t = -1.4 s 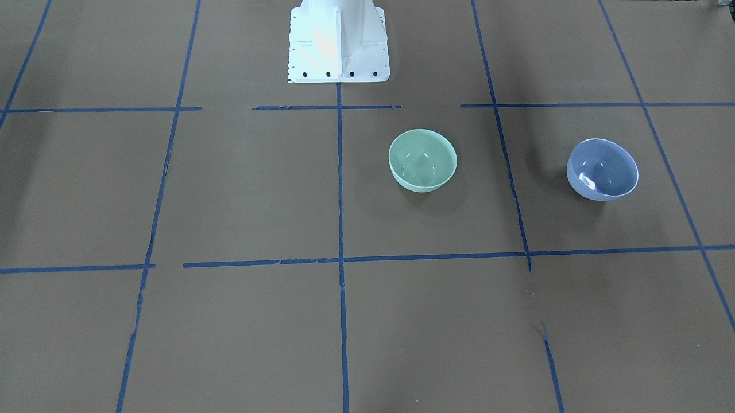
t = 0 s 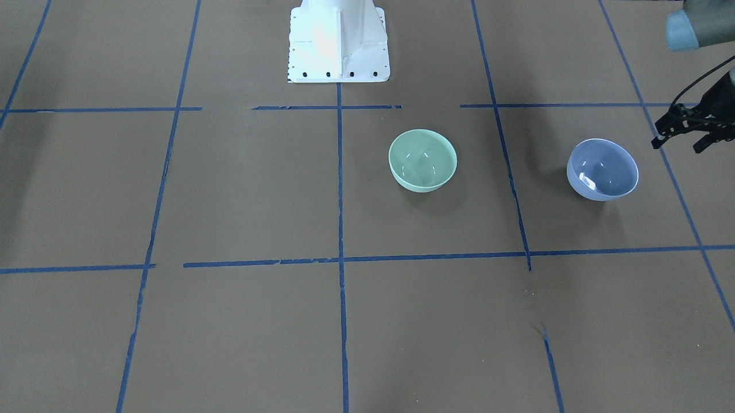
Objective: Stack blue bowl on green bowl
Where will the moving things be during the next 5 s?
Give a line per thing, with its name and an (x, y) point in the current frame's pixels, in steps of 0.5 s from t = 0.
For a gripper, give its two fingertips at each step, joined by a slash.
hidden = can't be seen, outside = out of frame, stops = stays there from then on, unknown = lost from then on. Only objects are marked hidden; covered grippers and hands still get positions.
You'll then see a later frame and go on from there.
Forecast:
blue bowl: (602, 170) (602, 170) (598, 169) (558, 158) (519, 147) (482, 142) (447, 147) (420, 150) stops
robot's left gripper: (695, 149)/(656, 145) (649, 159)/(615, 159) (637, 162)/(615, 163) (625, 159)/(623, 159) (591, 141)/(589, 142) (488, 125)/(486, 125) (454, 130)/(453, 130) (450, 141)/(449, 141) (464, 138)/(442, 144) (525, 143)/(485, 144) (661, 150)/(616, 140)

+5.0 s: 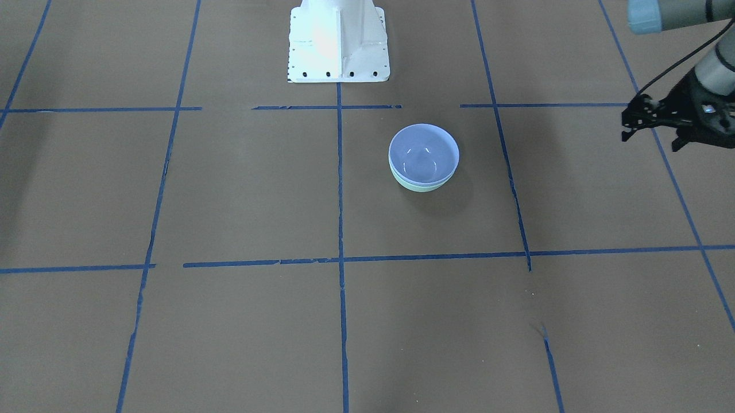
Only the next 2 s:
robot's left gripper: (667, 149)/(621, 139) outside outside stops

